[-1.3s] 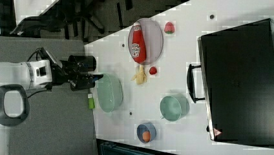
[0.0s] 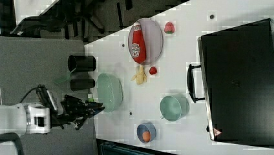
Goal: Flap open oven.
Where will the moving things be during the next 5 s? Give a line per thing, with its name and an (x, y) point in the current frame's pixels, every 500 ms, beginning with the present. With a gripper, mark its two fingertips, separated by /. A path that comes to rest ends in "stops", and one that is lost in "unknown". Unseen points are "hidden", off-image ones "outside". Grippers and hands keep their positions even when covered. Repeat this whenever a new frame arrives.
oven door with black handle: (203, 84) (203, 84) (203, 84) (203, 84) (203, 84) (203, 84) (203, 84) (200, 83) (194, 82) stops
robot gripper: (104, 108)/(103, 104) (113, 100)/(110, 97) (140, 96)/(138, 93) (168, 92)/(166, 89) (193, 88)/(192, 86) (204, 89)/(203, 87) (203, 87)/(202, 85) (197, 85)/(196, 83) (186, 82)/(185, 80) stops

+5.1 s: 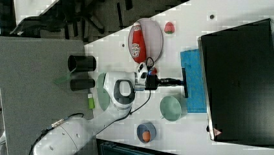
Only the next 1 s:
robot gripper: (185, 84)/(185, 82) (167, 80)/(167, 78) (154, 76)/(153, 75)

